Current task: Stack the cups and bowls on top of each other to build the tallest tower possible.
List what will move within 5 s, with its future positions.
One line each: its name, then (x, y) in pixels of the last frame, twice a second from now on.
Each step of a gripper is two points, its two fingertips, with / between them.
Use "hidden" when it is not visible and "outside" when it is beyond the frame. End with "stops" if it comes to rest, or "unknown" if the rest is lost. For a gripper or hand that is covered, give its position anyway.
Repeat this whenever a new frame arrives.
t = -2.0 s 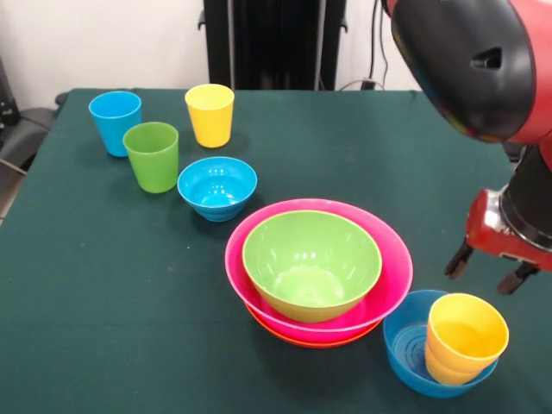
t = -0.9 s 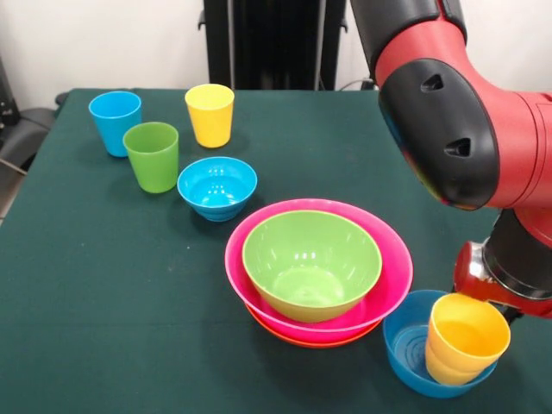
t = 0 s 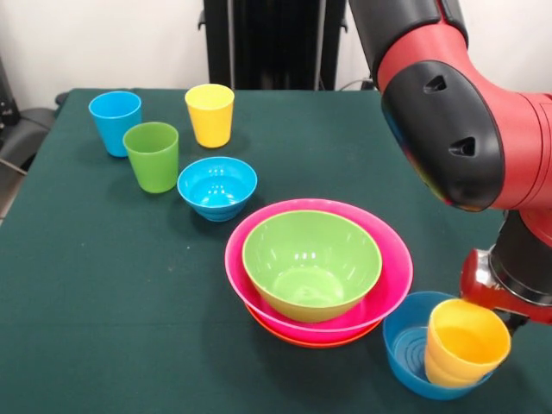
translucent blue bowl: (440, 346) (436, 342) (436, 342) (443, 336) (470, 323) (502, 300) (514, 271) (519, 230) (522, 150) (486, 111) (396, 154)
ridged yellow cup: (466, 342) (448, 336) (447, 335) (451, 329) (472, 316) (502, 293) (514, 263) (519, 221) (520, 131) (483, 84) (384, 129)
gripper: (496, 347)/(460, 337) (484, 346)/(484, 346) (483, 347)/(483, 347) (489, 346)/(489, 346) (512, 339)/(512, 339) outside outside outside outside outside (463, 167)/(463, 167)

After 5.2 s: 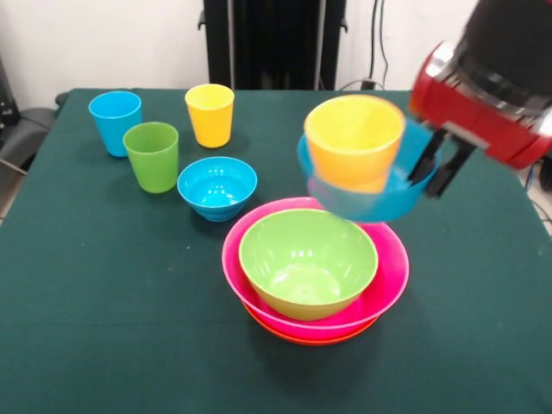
translucent blue bowl: (369, 167) (346, 198) (343, 199) (325, 205) (292, 211) (288, 215) (301, 222) (304, 229) (289, 236) (283, 241) (295, 247)
ridged yellow cup: (354, 143) (328, 172) (326, 173) (307, 178) (271, 186) (268, 193) (282, 201) (286, 207) (271, 216) (265, 222) (277, 228)
gripper: (419, 200)/(419, 200) (397, 231)/(397, 231) (397, 229)/(397, 229) (377, 235)/(377, 235) (336, 243)/(336, 243) (329, 245)/(329, 245) (354, 252)/(354, 252) (353, 257)/(353, 257) (333, 265)/(333, 265) (320, 269)/(320, 269) (339, 273)/(339, 273)

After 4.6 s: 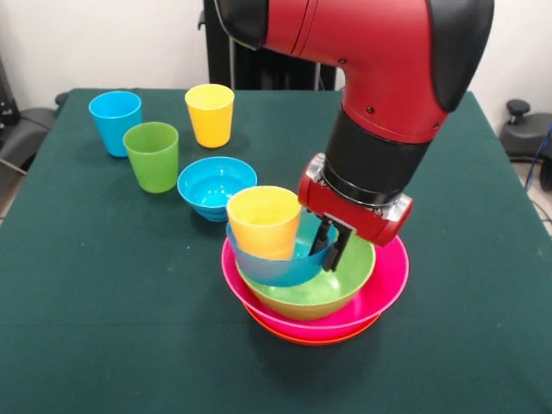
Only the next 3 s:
translucent blue bowl: (282, 242) (301, 249) (316, 260) (321, 262) stops
ridged yellow cup: (264, 224) (282, 230) (290, 254) (298, 257) (303, 259) stops
green bowl: (305, 264) (306, 265) (323, 267) stops
gripper: (322, 269)/(322, 269) (342, 273)/(342, 273) (362, 275)/(352, 270) (380, 276)/(344, 259) (392, 259)/(352, 241) (402, 238)/(357, 220) (365, 189)/(324, 172)

